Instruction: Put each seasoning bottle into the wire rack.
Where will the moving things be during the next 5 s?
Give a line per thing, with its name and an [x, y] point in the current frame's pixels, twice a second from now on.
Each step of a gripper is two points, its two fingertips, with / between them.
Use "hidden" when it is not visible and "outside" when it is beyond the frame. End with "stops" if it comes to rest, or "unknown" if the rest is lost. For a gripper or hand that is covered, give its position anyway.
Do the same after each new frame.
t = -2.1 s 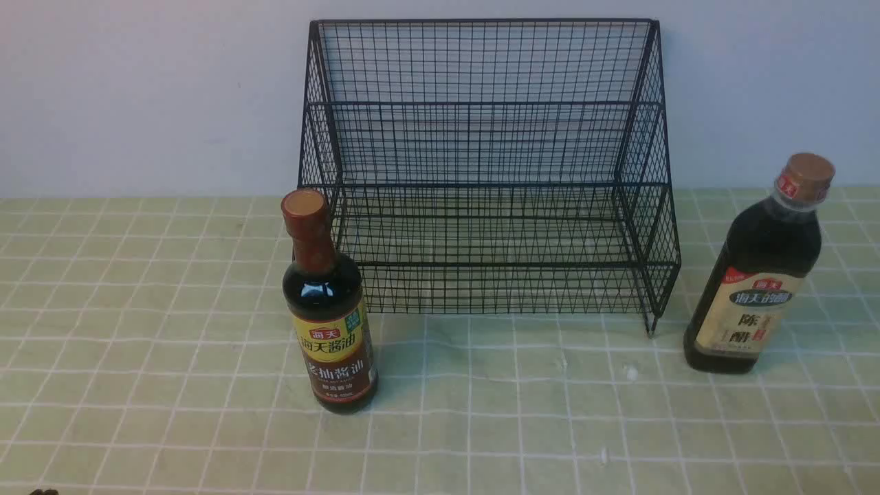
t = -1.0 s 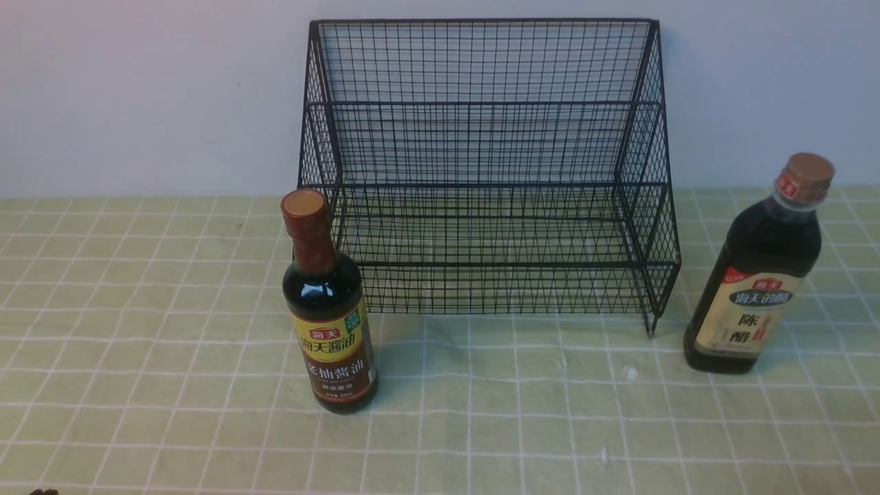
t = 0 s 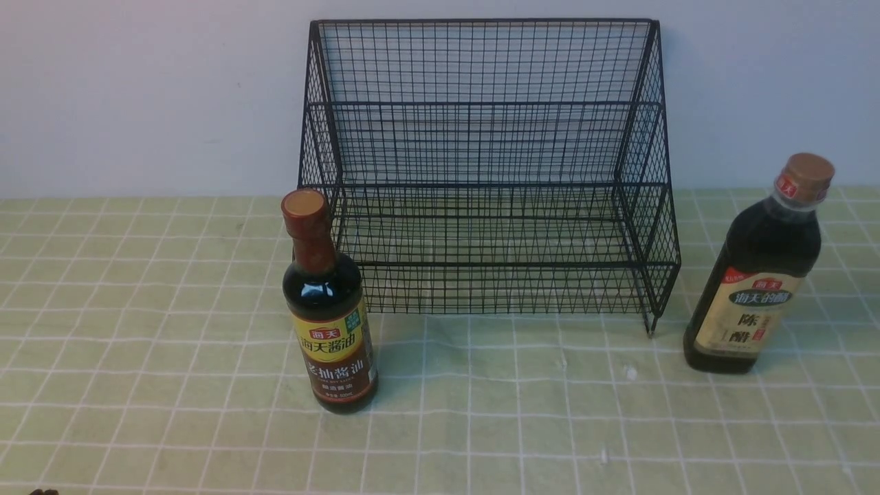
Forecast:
dark vinegar bottle with beige label: [758, 271] [758, 271] [758, 271] [758, 271] [760, 264] [804, 110] [749, 128] [693, 145] [647, 166] [636, 190] [628, 194]
robot's right gripper: outside outside [762, 168]/[837, 162] [735, 202]/[800, 194] [750, 204]/[786, 198] outside outside [634, 49]/[667, 41] [630, 81]/[663, 75] [621, 118]/[652, 111] [662, 18]/[715, 8]

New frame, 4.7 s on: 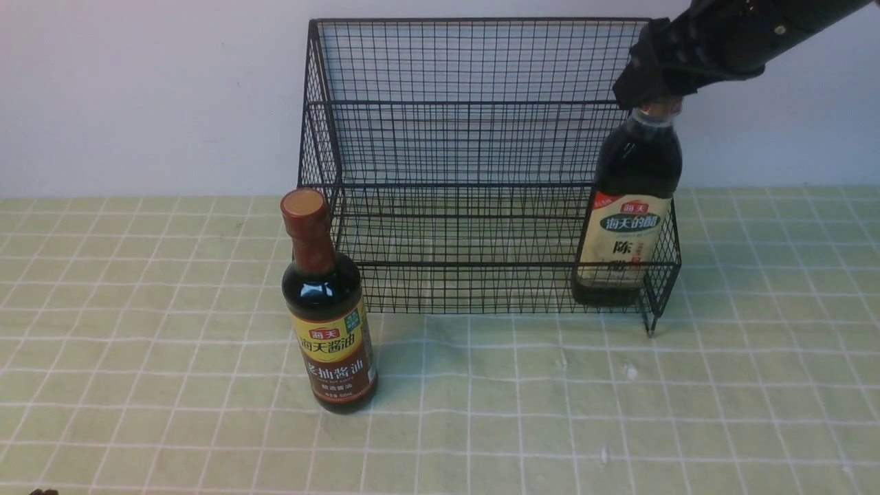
robot's left gripper: outside outside outside outside outside outside outside outside [20, 457]/[20, 457] outside [107, 116]/[156, 131]
robot's right gripper: [615, 103]/[655, 95] outside outside outside outside outside stops

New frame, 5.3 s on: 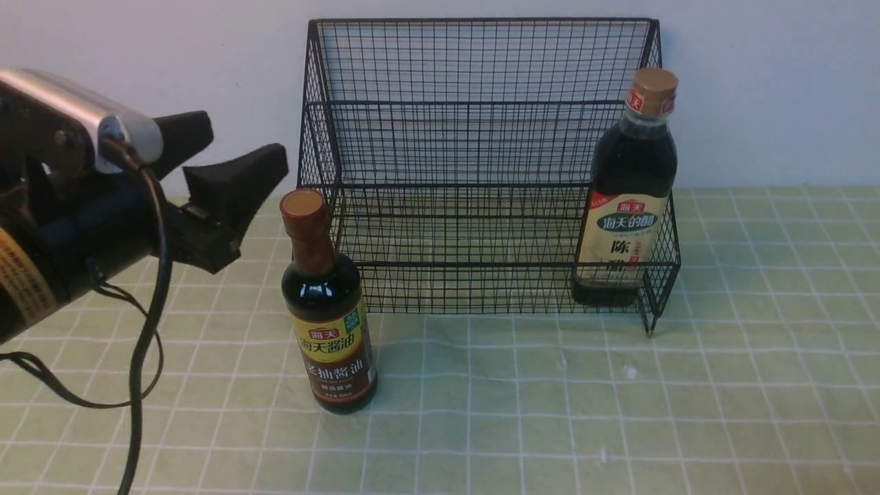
soy sauce bottle with yellow and brown label: [327, 308] [327, 308] [327, 308] [329, 310] [319, 221] [304, 65] [330, 51] [364, 102] [381, 144] [386, 151] [392, 154]
robot's left gripper: [229, 123]/[290, 152] [295, 160]/[344, 190] [324, 200]/[366, 229] [353, 226]/[372, 241] [328, 132]/[350, 145] outside outside [404, 31]/[418, 45] [402, 60]/[417, 70] [389, 40]/[419, 56] outside

